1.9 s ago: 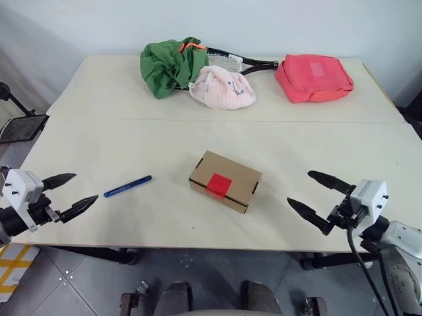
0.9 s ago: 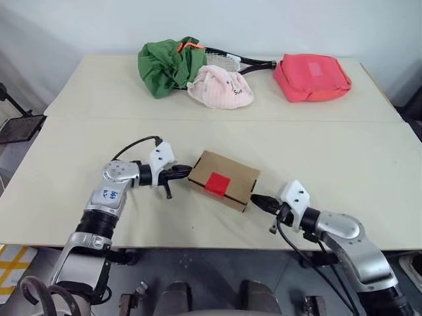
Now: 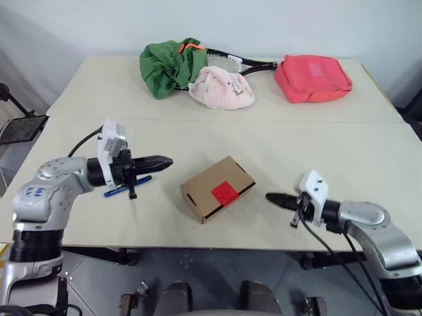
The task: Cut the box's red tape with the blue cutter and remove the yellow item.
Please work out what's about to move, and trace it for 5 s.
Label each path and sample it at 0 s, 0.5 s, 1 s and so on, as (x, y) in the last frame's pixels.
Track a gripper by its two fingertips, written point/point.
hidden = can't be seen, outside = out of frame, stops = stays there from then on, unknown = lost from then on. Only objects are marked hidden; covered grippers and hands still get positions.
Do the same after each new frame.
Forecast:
cardboard box with red tape: (218, 188) (216, 188) (210, 184) (209, 186) (209, 186) (209, 186) (209, 186) (209, 186) (209, 186) (214, 185) (215, 184)
blue cutter: (128, 186) hidden (124, 188) (124, 188) (124, 188) (124, 188) (124, 188) (123, 186) (152, 222) (208, 232) (224, 232)
left gripper: (173, 160)/(172, 163) (191, 188)/(191, 191) (193, 209)/(192, 212) (175, 212)/(174, 215) (71, 194)/(88, 207) (84, 178)/(101, 199) (101, 182)/(111, 200) (112, 189)/(114, 194) (140, 220)/(138, 227) (196, 230)/(196, 236) (214, 230)/(213, 236)
right gripper: (266, 195)/(266, 197) (238, 189)/(237, 192) (227, 174)/(227, 177) (240, 172)/(239, 175) (260, 160)/(253, 197) (251, 160)/(243, 202) (248, 165)/(239, 206) (248, 164)/(239, 205) (269, 174)/(259, 213) (289, 210)/(280, 247) (278, 226)/(273, 252)

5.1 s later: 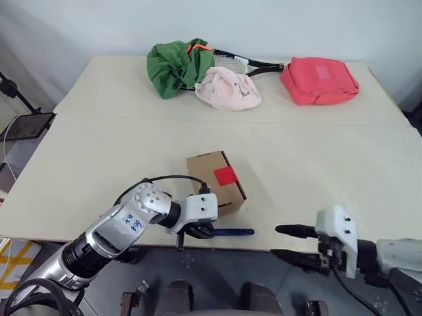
blue cutter: (226, 232) (227, 232) (227, 232) (227, 233) (234, 234) (249, 222) stops
left gripper: (215, 230)/(214, 236) (215, 230)/(214, 236) (215, 230)/(214, 236) (215, 231)/(214, 236) (221, 230)/(219, 236) (235, 215)/(233, 222) (233, 219)/(231, 225) (234, 217)/(232, 224) stops
right gripper: (275, 228)/(270, 251) (250, 228)/(250, 231) (236, 228)/(236, 231) (231, 225)/(231, 229) (260, 216)/(258, 226) (280, 215)/(271, 232) (258, 218)/(245, 230) (251, 215)/(236, 226) (242, 219)/(234, 223) (241, 219)/(235, 223) (239, 217)/(234, 220)

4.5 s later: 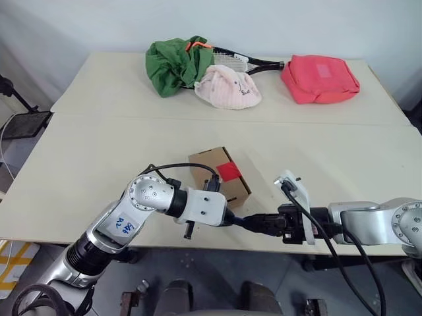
blue cutter: (250, 224) (249, 222) (249, 220) (254, 216) (283, 200) (312, 184) (286, 162) (249, 162) (248, 161) (247, 165) (248, 173)
left gripper: (235, 217)/(233, 223) (235, 215)/(233, 221) (235, 213)/(233, 219) (233, 207)/(232, 213) (225, 185)/(224, 189) (216, 162)/(215, 165) (215, 156)/(215, 159) (209, 159)/(208, 161) (211, 161)/(210, 163) (212, 161)/(211, 164) (214, 162)/(214, 164)
right gripper: (241, 219)/(235, 223) (239, 217)/(234, 220) (236, 215)/(233, 218) (242, 211)/(239, 214) (278, 197)/(274, 202) (313, 184)/(309, 190) (284, 162)/(280, 167) (243, 161)/(241, 165) (241, 159)/(239, 164) (242, 164)/(239, 169) (245, 174)/(242, 179)

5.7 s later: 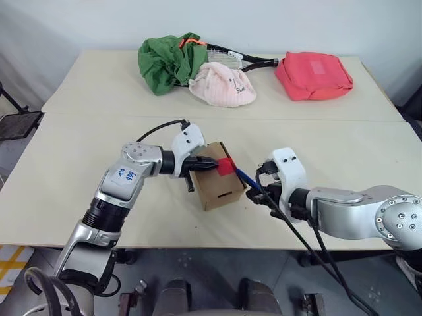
cardboard box with red tape: (217, 176) (217, 176) (217, 176) (217, 176) (217, 176) (213, 176) (210, 177) (208, 182) (211, 189) (211, 194) (208, 195)
blue cutter: (251, 183) (266, 189) (304, 181) (329, 179) (339, 187) (332, 186) (334, 186) hidden hidden hidden (331, 186)
left gripper: (218, 163)/(218, 165) (219, 163)/(219, 166) (221, 165)/(221, 167) (218, 162)/(217, 164) (211, 155)/(210, 158) (178, 170)/(177, 172) (182, 181)/(182, 184) (185, 182)/(184, 185) (184, 181)/(183, 183) (188, 181)/(187, 183) (207, 184)/(206, 186)
right gripper: (249, 188)/(246, 194) (267, 194)/(263, 200) (304, 188)/(300, 193) (340, 179)/(330, 185) (369, 175)/(349, 183) (300, 169)/(293, 177) (244, 183)/(243, 186) (240, 191)/(237, 195) (254, 192)/(247, 199) (258, 191)/(250, 199) (230, 187)/(228, 189)

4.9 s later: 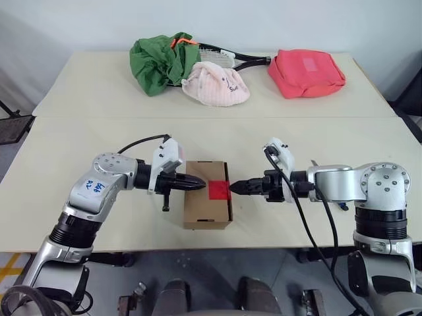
cardboard box with red tape: (208, 195) (208, 195) (208, 195) (211, 195) (214, 195) (216, 195) (216, 195) (217, 195) (225, 192) (257, 179) (271, 174)
left gripper: (206, 184)/(206, 186) (207, 183)/(207, 186) (208, 184)/(208, 186) (210, 185)/(209, 187) (212, 186)/(211, 188) (212, 186)/(212, 189) (212, 186)/(211, 188) (212, 186)/(211, 188) (215, 185)/(214, 187) (225, 183)/(224, 186) (237, 183)/(236, 185)
right gripper: (231, 186)/(229, 188) (228, 190)/(226, 193) (229, 191)/(228, 194) (241, 191)/(240, 194) (254, 191)/(253, 194) (256, 191)/(254, 193) (241, 195)/(240, 198) (231, 195)/(230, 197) (242, 191)/(240, 193) (275, 172)/(274, 175) (289, 165)/(287, 168)

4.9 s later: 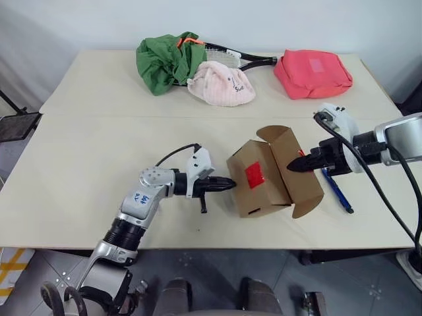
cardboard box with red tape: (271, 174) (272, 175) (265, 180) (256, 186) (257, 185) (256, 185) (254, 186) (254, 187) (253, 188) (257, 184) (261, 180)
yellow plush toy: hidden hidden hidden hidden hidden hidden (233, 196) (230, 201) stops
left gripper: (237, 183)/(236, 186) (236, 182)/(235, 184) (221, 187)/(220, 190) (206, 192)/(206, 195) (215, 187)/(215, 190) (230, 183)/(230, 186) (232, 183)/(231, 185) (219, 191)/(218, 194) (208, 199)/(207, 201) (204, 197)/(203, 200) (200, 196)/(200, 198)
right gripper: (288, 165)/(287, 168) (290, 166)/(289, 169) (285, 168)/(283, 170) (278, 169)/(276, 172) (280, 169)/(278, 172) (281, 171)/(280, 173) (283, 171)/(282, 174) (283, 170)/(282, 173) (282, 173)/(281, 176) (301, 156)/(288, 165) (320, 138)/(295, 153)

